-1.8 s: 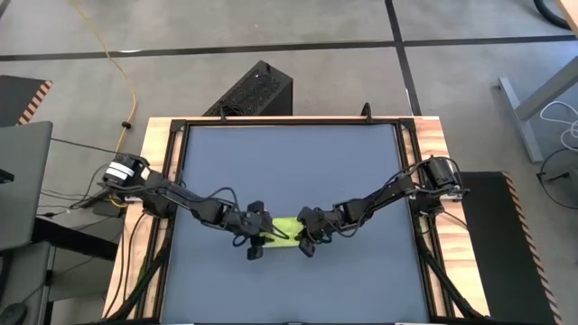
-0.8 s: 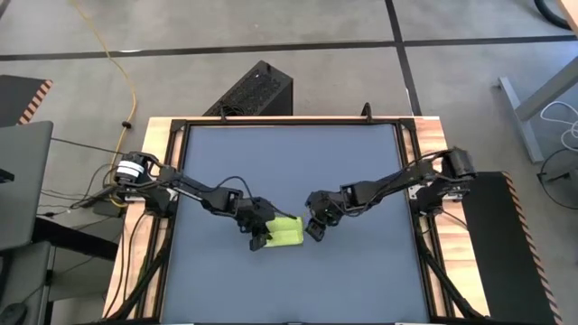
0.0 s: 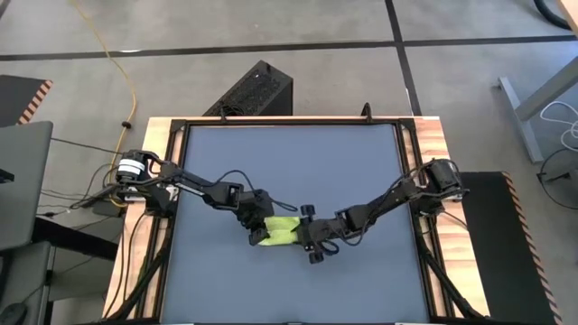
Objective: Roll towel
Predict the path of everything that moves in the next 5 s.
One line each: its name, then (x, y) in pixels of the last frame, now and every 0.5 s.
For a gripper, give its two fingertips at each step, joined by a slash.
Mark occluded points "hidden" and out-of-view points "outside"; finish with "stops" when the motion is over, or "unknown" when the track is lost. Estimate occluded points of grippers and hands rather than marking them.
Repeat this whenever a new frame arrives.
yellow-green towel: (278, 231) (277, 231) (278, 229) (278, 228) (278, 228) (277, 228) (277, 227) (276, 225) (274, 221) stops
robot's left gripper: (265, 237)/(265, 237) (264, 238)/(264, 240) (263, 223)/(263, 229) (265, 229)/(263, 236) (264, 231)/(261, 238) (261, 233)/(260, 239) (257, 241)/(257, 241) (254, 230)/(254, 230) (254, 223)/(254, 223) stops
robot's right gripper: (292, 242)/(291, 231) (294, 239)/(294, 230) (294, 237)/(294, 236) (294, 234)/(294, 233) (294, 233)/(294, 232) (294, 235)/(295, 233) (295, 234)/(295, 233) (293, 227)/(294, 226) (291, 220)/(295, 217) (287, 227)/(287, 218) (283, 228)/(283, 213)

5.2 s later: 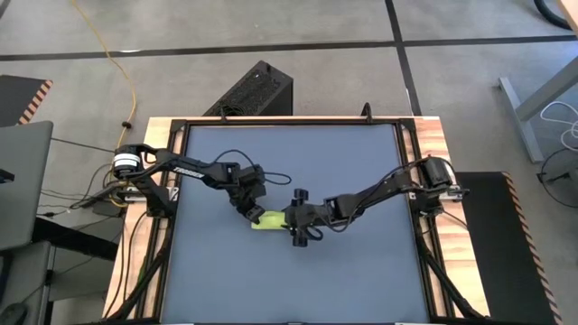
yellow-green towel: (274, 220) (274, 220) (275, 219) (276, 218) (278, 218) (280, 217) (281, 217) (282, 217) (260, 211) (237, 206) (215, 200)
robot's left gripper: (257, 223)/(257, 223) (256, 222)/(258, 224) (257, 220)/(258, 221) (248, 218)/(249, 220) (267, 202)/(266, 208) (276, 214)/(273, 223) (284, 212)/(281, 223) (280, 206)/(278, 218) (277, 214)/(277, 215) (258, 198)/(258, 198) (217, 199)/(218, 199)
robot's right gripper: (281, 225)/(282, 211) (282, 225)/(283, 218) (291, 218)/(291, 218) (292, 220)/(292, 219) (291, 218)/(292, 217) (291, 216)/(292, 215) (292, 217)/(293, 216) (292, 218)/(293, 217) (296, 216)/(298, 214) (317, 197)/(318, 194) (319, 206)/(320, 203)

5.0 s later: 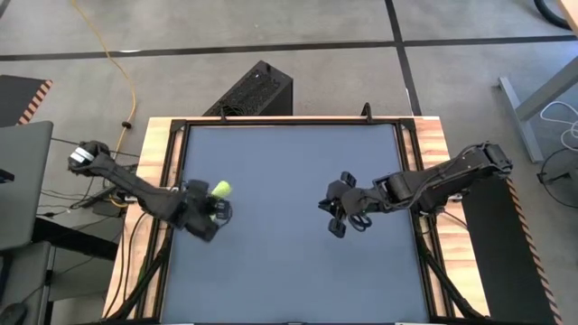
yellow-green towel: (215, 200) (218, 223) (219, 221) (222, 222) (222, 223) (221, 223) (221, 223) (218, 222) (201, 215) (210, 218) (221, 221)
robot's left gripper: (217, 199)/(218, 199) (220, 223)/(221, 223) (219, 221)/(225, 222) (215, 211)/(225, 216) (231, 210)/(238, 215) (220, 206)/(230, 213) (222, 206)/(234, 215) (222, 210)/(230, 218) (210, 204)/(211, 204) (199, 205)/(199, 206) (231, 210)/(232, 210)
robot's right gripper: (319, 206)/(320, 203) (313, 203)/(314, 200) (313, 202)/(314, 199) (310, 201)/(311, 198) (310, 201)/(311, 198) (310, 204)/(311, 201) (311, 204)/(312, 201) (312, 204)/(313, 201) (312, 205)/(313, 201) (308, 203)/(308, 200) (305, 216)/(305, 212)

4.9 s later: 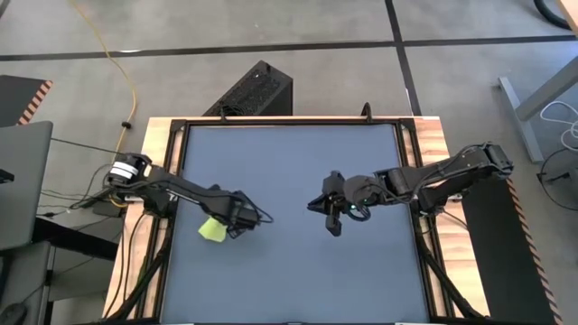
yellow-green towel: (218, 221) (236, 220) (251, 218) (249, 219) (253, 221) (253, 222) (256, 222) (257, 222) (249, 220) (216, 209) (198, 210)
robot's left gripper: (224, 210)/(225, 211) (250, 201)/(250, 202) (259, 208)/(260, 208) (257, 210)/(257, 210) (262, 212)/(263, 212) (260, 214)/(261, 214) (270, 213)/(270, 213) (272, 215)/(272, 215) (266, 213)/(266, 213) (223, 201)/(224, 201) (207, 198)/(208, 198)
robot's right gripper: (308, 208)/(309, 205) (285, 246)/(285, 243) (259, 236)/(259, 234) (253, 239)/(253, 238) (256, 243)/(256, 242) (253, 239)/(253, 238) (253, 238)/(253, 237) (256, 233)/(256, 233) (266, 234)/(266, 233) (304, 217)/(304, 217) (311, 215)/(311, 214)

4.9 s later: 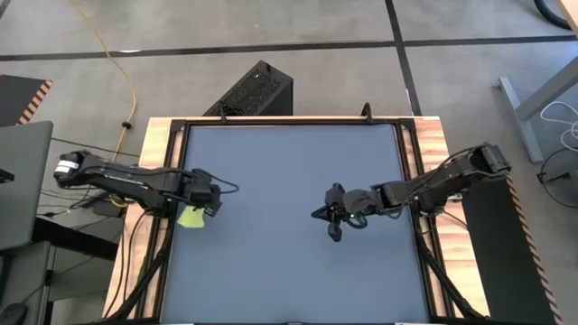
yellow-green towel: (194, 209) (215, 215) (226, 215) (232, 213) (230, 211) (226, 212) (225, 210) (226, 208) stops
robot's left gripper: (204, 197)/(205, 198) (224, 205)/(225, 205) (238, 206)/(242, 209) (236, 198)/(245, 205) (235, 189)/(244, 197) (231, 196)/(240, 204) (219, 199)/(231, 202) (217, 191)/(228, 192) (219, 193)/(230, 196) (227, 183)/(237, 190) (264, 173)/(267, 186)
robot's right gripper: (311, 215)/(311, 215) (312, 220)/(312, 219) (314, 226)/(314, 226) (315, 231)/(315, 230) (314, 231)/(314, 230) (314, 231)/(314, 230) (314, 231)/(314, 230) (313, 230)/(313, 229) (312, 229)/(312, 228) (312, 224)/(312, 223) (326, 183)/(325, 182)

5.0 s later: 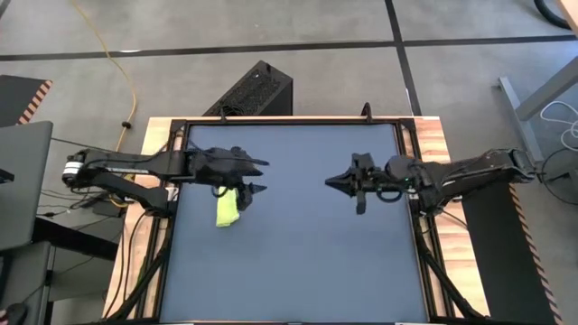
robot's left gripper: (264, 173)/(267, 186) (242, 178)/(243, 188) (229, 183)/(229, 190) (228, 186)/(227, 193) stops
robot's right gripper: (326, 183)/(325, 182) (340, 181)/(340, 180) (349, 183)/(349, 182) (353, 180)/(353, 180) (352, 182)/(352, 181) stops

